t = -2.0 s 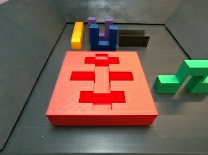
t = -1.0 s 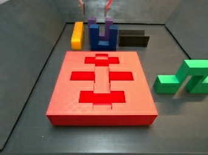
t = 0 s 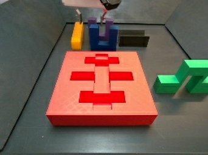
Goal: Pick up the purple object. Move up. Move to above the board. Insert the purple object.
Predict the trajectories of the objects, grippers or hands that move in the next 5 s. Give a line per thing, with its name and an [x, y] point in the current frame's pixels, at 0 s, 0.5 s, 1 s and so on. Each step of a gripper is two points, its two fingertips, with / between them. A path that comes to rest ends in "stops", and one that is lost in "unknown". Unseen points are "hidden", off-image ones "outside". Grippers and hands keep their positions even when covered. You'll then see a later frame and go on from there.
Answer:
purple U-shaped block: [100, 30] [99, 30] [97, 30] [96, 29] [96, 28] [96, 14] [97, 3] [100, 0] [112, 0] [116, 5] [109, 33]
gripper: [101, 25]/[82, 24] [91, 19]/[83, 18] [91, 19]/[82, 18] [92, 18]/[83, 17] [92, 19]/[83, 18] [91, 5]/[82, 5] outside outside outside outside [99, 8]/[75, 7]

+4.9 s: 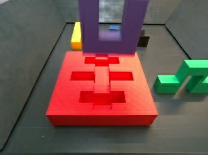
purple U-shaped block: [111, 23] [103, 71] [103, 78] [105, 81] [104, 81] [102, 81] [103, 80] [107, 76] [105, 78] [103, 79] [99, 77]
gripper: outside [92, 48]/[69, 48] [94, 61]/[73, 61] [96, 63]/[75, 63] [96, 63]/[75, 63] [91, 63]/[70, 63] [94, 62]/[74, 62] [97, 57]/[76, 57] [95, 60]/[75, 60] [91, 64]/[72, 64] [86, 59]/[66, 59]

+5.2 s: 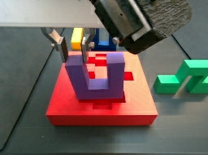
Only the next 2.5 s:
purple U-shaped block: [98, 77] [98, 78] [100, 80] [101, 85] [102, 90] [103, 93]
gripper: [85, 59]/[65, 59] [86, 61]/[66, 61] [87, 62]/[67, 62] [91, 67]/[71, 67] [93, 75]/[74, 75] [94, 79]/[77, 78]

